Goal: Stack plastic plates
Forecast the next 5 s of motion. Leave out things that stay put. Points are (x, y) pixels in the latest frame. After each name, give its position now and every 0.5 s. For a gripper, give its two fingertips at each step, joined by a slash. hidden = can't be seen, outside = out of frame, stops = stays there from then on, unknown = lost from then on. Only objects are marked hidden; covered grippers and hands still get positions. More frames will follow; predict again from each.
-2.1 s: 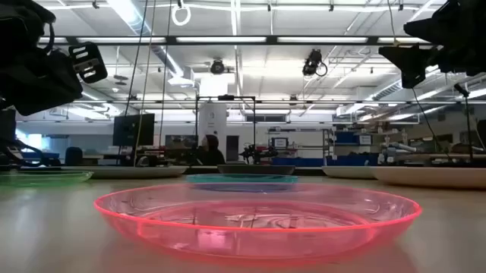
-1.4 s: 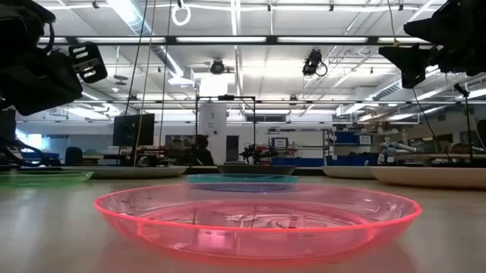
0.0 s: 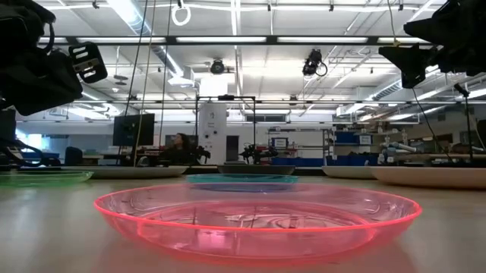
blue translucent plate: (242, 182) (242, 182) (242, 182) (242, 182) (242, 182) (242, 182) (242, 182) (242, 182) (242, 182) (241, 173) (232, 129)
robot's left gripper: (81, 94)/(73, 97) (80, 94)/(73, 97) (93, 92)/(87, 96) (127, 43)/(124, 44) (127, 34)/(124, 35) (121, 27)/(117, 23) (124, 12)/(121, 7) outside (132, 0)/outside (171, 39)/(170, 32) (177, 41)/(176, 35)
robot's right gripper: (399, 30)/(379, 51) (400, 30)/(379, 52) (400, 30)/(379, 51) (395, 34)/(377, 50) (397, 14)/(379, 34) outside/(398, 7) outside/(367, 23) (314, 52)/(292, 72) (274, 171)/(264, 156) (271, 191)/(265, 183) (267, 188)/(266, 188)

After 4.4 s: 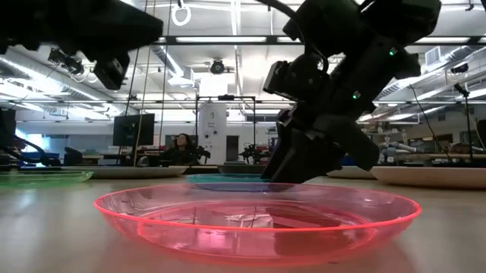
pink translucent plate: (258, 220) (258, 220) (258, 220) (256, 220) (253, 220) (237, 218) stops
blue translucent plate: (242, 182) (234, 138) (226, 94) (232, 123) (243, 170) (237, 214) stops
robot's left gripper: (165, 33)/(163, 26) (177, 45)/(176, 39) (170, 19)/(168, 12) (170, 32)/(168, 25) (170, 27)/(167, 20) (152, 93)/(151, 82) (78, 133)/(83, 136) (87, 149)/(95, 154) (59, 176)/(71, 179) (103, 157)/(113, 160) (92, 181)/(103, 183)
robot's right gripper: (271, 190)/(265, 180) (268, 190)/(266, 187) (257, 103)/(257, 103) (369, 108)/(368, 108) (388, 148)/(370, 141) (308, 53)/(270, 30) (275, 48)/(260, 45) (284, 60)/(269, 60) (277, 71)/(266, 69) (269, 78)/(260, 77) (269, 80)/(262, 81)

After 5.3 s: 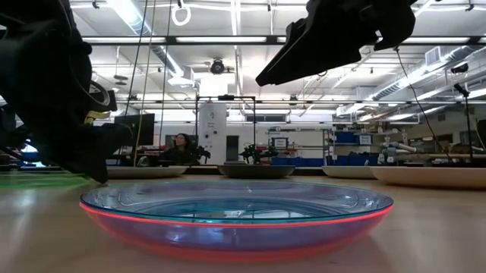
pink translucent plate: (237, 218) (237, 218) (237, 218) (237, 218) (237, 218) (237, 218) (238, 218) (243, 213) (248, 209) stops
blue translucent plate: (237, 214) (237, 214) (237, 214) (237, 214) (237, 214) (237, 214) (238, 213) (243, 209) (248, 206) stops
green translucent plate: (40, 180) (46, 173) (77, 153) (154, 114) (205, 85) (226, 67) (243, 66) (245, 132) (248, 198) stops
robot's left gripper: (92, 182)/(102, 184) (93, 186)/(94, 186) (108, 160)/(108, 160) (190, 69)/(190, 69) (190, 69)/(190, 69) outside (176, 67)/(176, 67) (122, 86)/(112, 84) (167, 120)/(140, 105) (118, 32)/outside outside
robot's right gripper: (268, 81)/(261, 82) (268, 81)/(262, 83) (284, 105)/(278, 105) (292, 57)/(288, 54) outside/(305, 5) outside (353, 18)/(303, 20) (333, 21)/(288, 21) (322, 24)/(281, 33) (321, 44)/(285, 34) (317, 110)/(304, 98)

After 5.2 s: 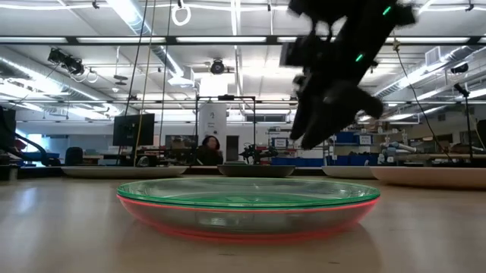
dark grey plate: (256, 171) (256, 171) (256, 171) (256, 171) (277, 155) (326, 130) (359, 149) (364, 160) (364, 167) stops
robot's left gripper: outside (155, 59)/(146, 45) (150, 75)/(144, 62) (155, 25)/(152, 11) outside outside (161, 40)/(161, 37) (164, 38)/(165, 32) (164, 38)/(165, 32) (164, 35)/(165, 29) (147, 7)/outside
robot's right gripper: (301, 150)/(292, 141) (250, 130)/(252, 127) (247, 155)/(253, 150) (238, 179)/(244, 174) (263, 170)/(263, 169) (313, 118)/(313, 117) (340, 148)/(340, 148) (342, 163)/(344, 161) (330, 143)/(337, 138) (354, 115)/(364, 111) (352, 99)/(363, 96)

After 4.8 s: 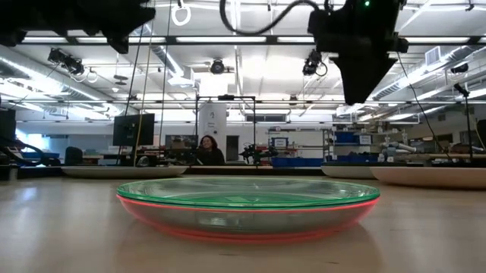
peach plate: (437, 177) (437, 177) (437, 177) (439, 174) (440, 173) (435, 176) (412, 170) (379, 129) (366, 127) (366, 150) (365, 160)
robot's left gripper: (156, 9)/outside (138, 13)/outside (110, 6)/outside outside (125, 30)/outside (138, 38)/(104, 8) (144, 42)/(118, 14) (146, 29)/outside outside outside outside
robot's right gripper: (352, 106)/(362, 102) (360, 114)/(375, 112) (387, 139)/(398, 133) (384, 157)/(392, 148) (400, 184)/(406, 174) (401, 190)/(406, 182) (408, 188)/(409, 186) (350, 105)/(350, 104) (358, 138)/(358, 137) (352, 154)/(352, 154) (346, 153)/(351, 147)

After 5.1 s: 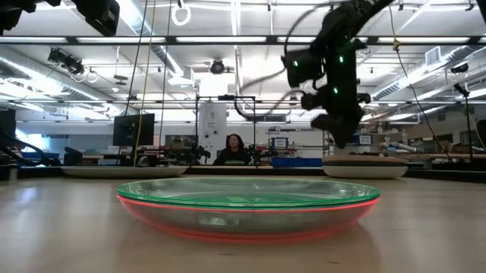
peach plate: hidden hidden hidden hidden hidden hidden (396, 111) (360, 140) (359, 151) (362, 156) (364, 159)
robot's left gripper: outside outside outside outside outside outside outside (157, 16)/outside (171, 58)/(152, 43) (174, 27)/(147, 7) (182, 26)/(154, 7)
robot's right gripper: (342, 148)/(348, 142) (380, 101)/(396, 100) outside outside outside outside (371, 102)/(371, 102) (345, 146)/(345, 146) (345, 154)/(346, 153) (328, 139)/(332, 136) (334, 119)/(339, 119)

